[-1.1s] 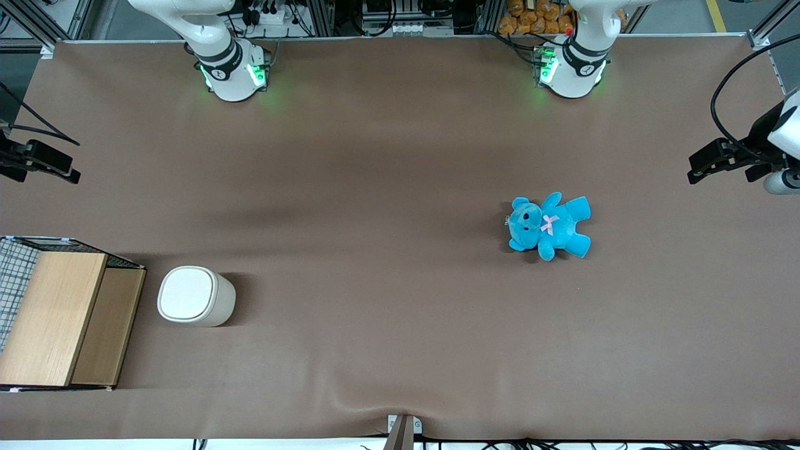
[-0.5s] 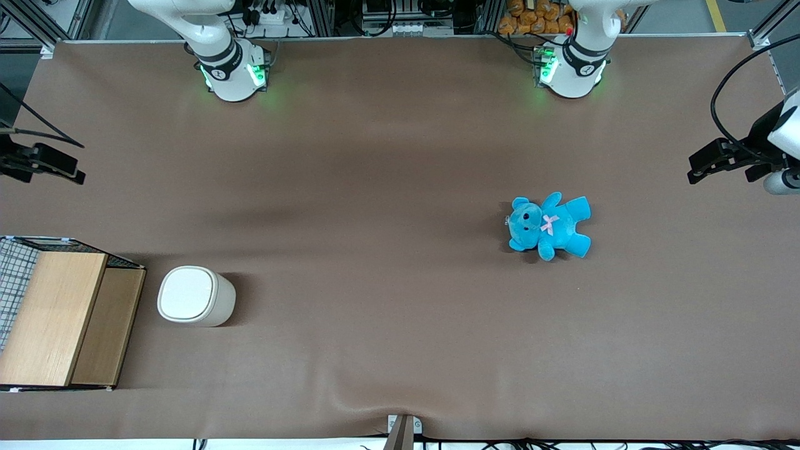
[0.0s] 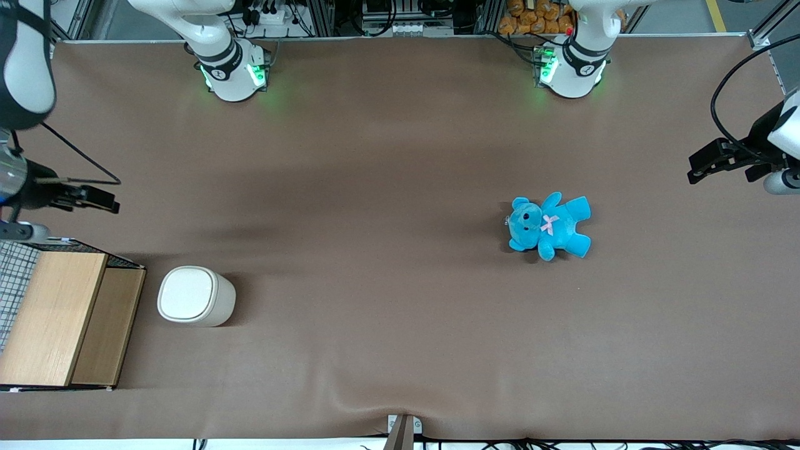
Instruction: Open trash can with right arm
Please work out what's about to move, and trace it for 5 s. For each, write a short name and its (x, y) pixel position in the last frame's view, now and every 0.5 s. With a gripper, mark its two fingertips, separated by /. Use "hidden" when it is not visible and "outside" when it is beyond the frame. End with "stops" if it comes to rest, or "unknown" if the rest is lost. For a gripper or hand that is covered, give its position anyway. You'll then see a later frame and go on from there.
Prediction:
gripper: (77, 208)/(118, 209) (113, 229)/(128, 231) (145, 252)/(146, 252) (152, 258)/(152, 258) (154, 260)/(154, 260) (157, 271)/(157, 271) (164, 287)/(164, 287) (166, 294)/(166, 294) (166, 299)/(167, 299) (165, 296)/(165, 296) (169, 284)/(169, 284)

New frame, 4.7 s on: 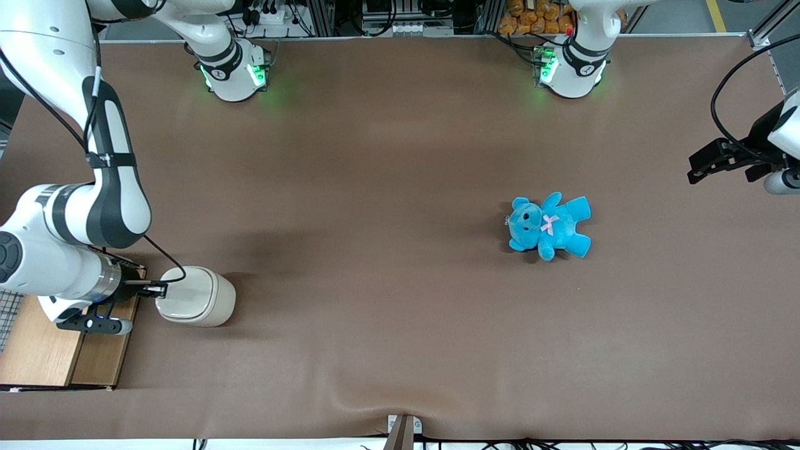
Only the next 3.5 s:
gripper: (163, 294)/(164, 294) (168, 278)/(169, 278) (141, 266)/(169, 269) (98, 245)/(137, 251) (66, 202)/(108, 206) (55, 157)/(99, 162) (46, 158)/(91, 162) (43, 159)/(89, 162)

